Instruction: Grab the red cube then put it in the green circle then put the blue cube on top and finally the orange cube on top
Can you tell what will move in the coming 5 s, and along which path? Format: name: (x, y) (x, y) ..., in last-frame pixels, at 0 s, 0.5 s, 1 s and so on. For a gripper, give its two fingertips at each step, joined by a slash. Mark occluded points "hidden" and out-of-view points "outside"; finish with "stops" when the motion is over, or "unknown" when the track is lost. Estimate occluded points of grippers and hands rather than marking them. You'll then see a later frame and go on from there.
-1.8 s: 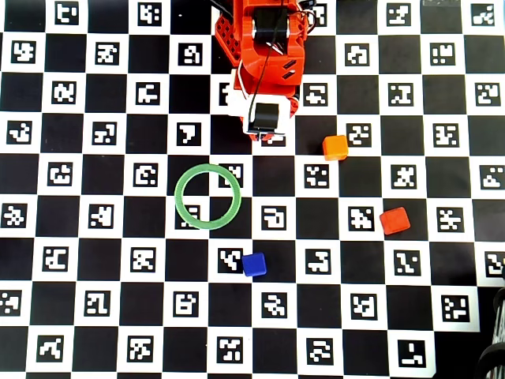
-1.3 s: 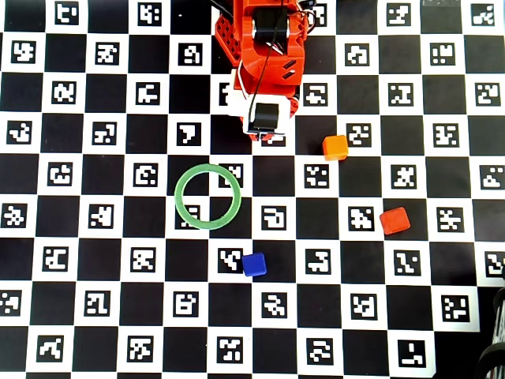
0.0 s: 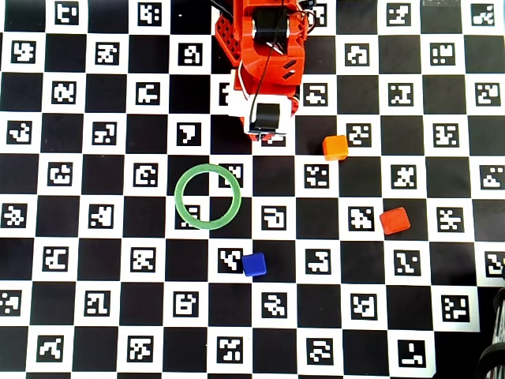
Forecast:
red robot gripper: (256, 139)/(261, 140) (263, 143)/(269, 143) (290, 133)/(294, 138) (327, 158)/(329, 173) (364, 183)/(365, 207) (393, 205)/(394, 236) (396, 208)/(397, 242) (397, 212)/(399, 248) (397, 213)/(404, 252) (397, 212)/(411, 253) (397, 212)/(415, 253)

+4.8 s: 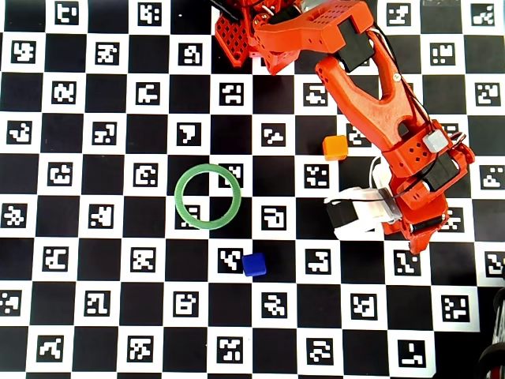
red robot gripper: (397, 212)/(415, 253) (395, 212)/(412, 254) (392, 210)/(407, 247) (391, 206)/(401, 235) (377, 201)/(382, 223) (307, 189)/(309, 212) (237, 178)/(235, 201) (208, 176)/(205, 200) (206, 182)/(204, 206) stops

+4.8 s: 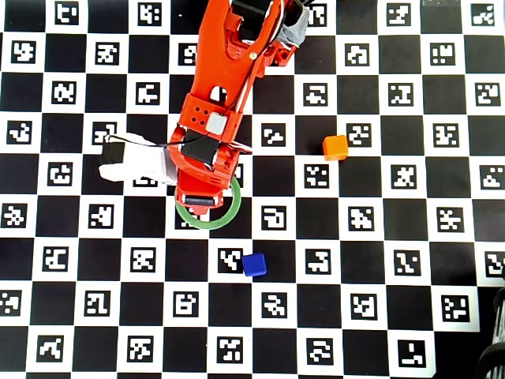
red robot gripper: (203, 185)/(200, 208) (210, 186)/(210, 210) (209, 186)/(209, 210) (208, 186)/(208, 209) (208, 186)/(208, 217) (205, 184)/(204, 218) (205, 187)/(203, 222) (232, 195)/(230, 232) (267, 208)/(267, 245) (279, 230)/(277, 269) (267, 245)/(265, 284)

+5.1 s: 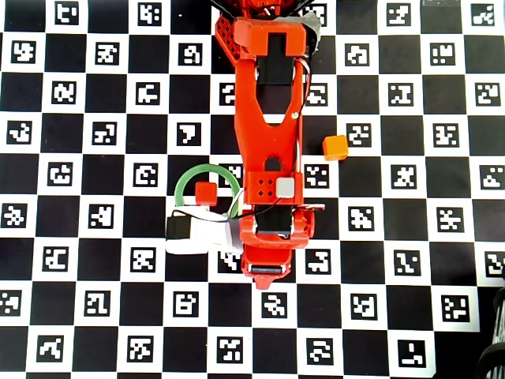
red robot gripper: (264, 248)/(262, 287) (258, 255)/(257, 298) (258, 253)/(258, 295) (251, 250)/(253, 290) (230, 230)/(230, 265) (208, 211)/(207, 240) (192, 195)/(190, 220) (199, 193)/(199, 217) (207, 190)/(207, 215) (212, 187)/(213, 212) (209, 185)/(209, 210)

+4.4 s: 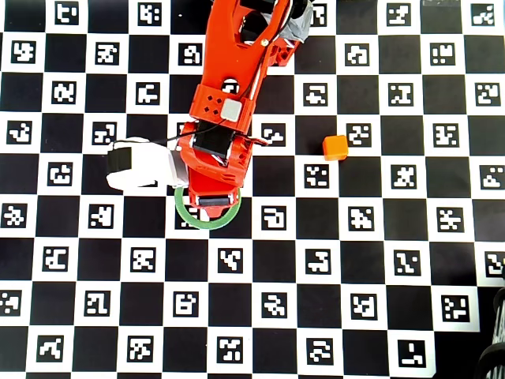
red robot gripper: (212, 188)/(214, 212) (210, 186)/(210, 210) (207, 184)/(207, 208) (205, 182)/(205, 208) (206, 180)/(206, 211) (206, 178)/(207, 215) (246, 166)/(242, 201) (311, 153)/(305, 186) (346, 130)/(343, 176) (348, 129)/(348, 183) (343, 127)/(344, 179)

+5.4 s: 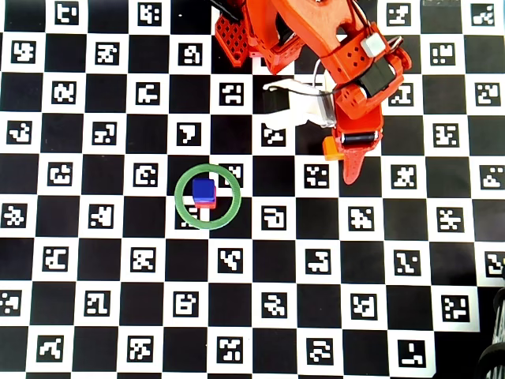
red robot gripper: (346, 130)/(348, 183) (343, 136)/(346, 189) (337, 140)/(340, 195) (337, 140)/(342, 194) (338, 138)/(346, 191) (337, 139)/(344, 189) (335, 140)/(340, 169) (328, 145)/(330, 168) (290, 162)/(288, 187) (236, 166)/(234, 191) (212, 170)/(212, 195)

